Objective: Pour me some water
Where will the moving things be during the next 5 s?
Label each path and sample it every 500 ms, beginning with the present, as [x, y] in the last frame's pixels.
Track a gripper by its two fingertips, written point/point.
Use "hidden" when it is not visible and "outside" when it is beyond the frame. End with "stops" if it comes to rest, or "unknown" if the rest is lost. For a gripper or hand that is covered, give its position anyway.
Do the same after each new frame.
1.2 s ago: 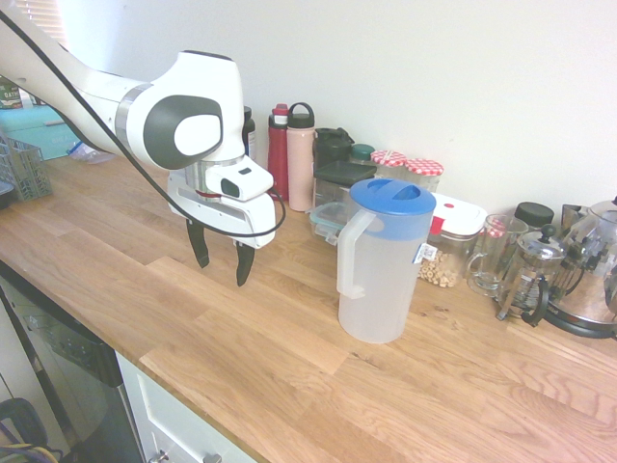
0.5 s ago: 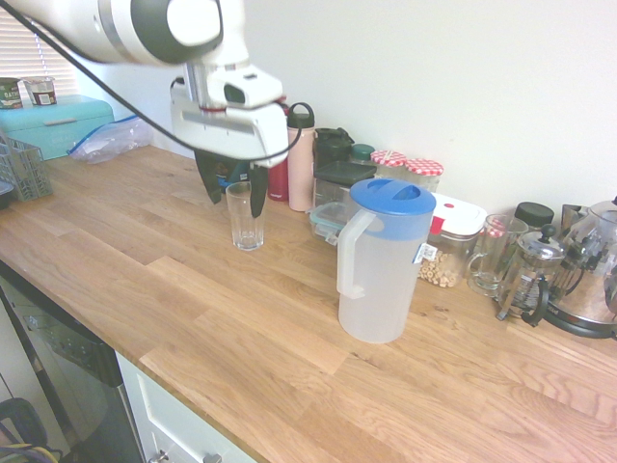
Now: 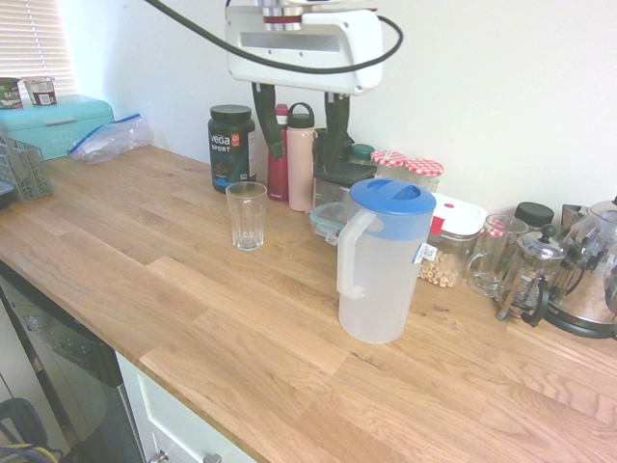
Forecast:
translucent pitcher with blue lid: [384, 260] [384, 260] [384, 260] [384, 260] [383, 259] [379, 246] [356, 220] [296, 202] [259, 199] [266, 195] [277, 204]
gripper: [326, 166]/[280, 153] [366, 229]/[315, 206] [377, 252]/[328, 232] [378, 253]/[343, 238] [371, 253]/[354, 245] [361, 246]/[356, 244] [344, 201]/[339, 200] [288, 187]/[283, 187] [253, 172]/[249, 173] [269, 155]/[265, 156] [278, 160]/[274, 162]

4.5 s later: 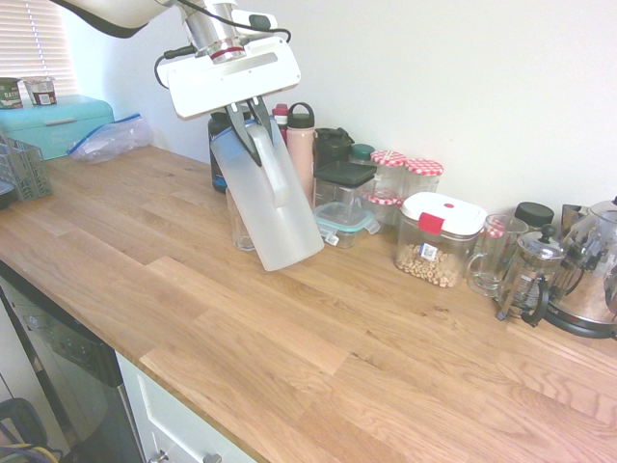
translucent pitcher with blue lid: [267, 194] [278, 205] [283, 203] [286, 202] [290, 201] [328, 196] [369, 193] [387, 206] [381, 238] [377, 248] [378, 252]
gripper: [269, 155]/[265, 156] [278, 160]/[274, 162] [280, 156]/[276, 158] [287, 160]/[284, 161] [286, 156]/[282, 158] [309, 135]/[305, 136] [377, 173]/[371, 173] [375, 192]/[371, 192] [364, 230]/[360, 229] [360, 241]/[355, 240] [369, 248]/[356, 244]

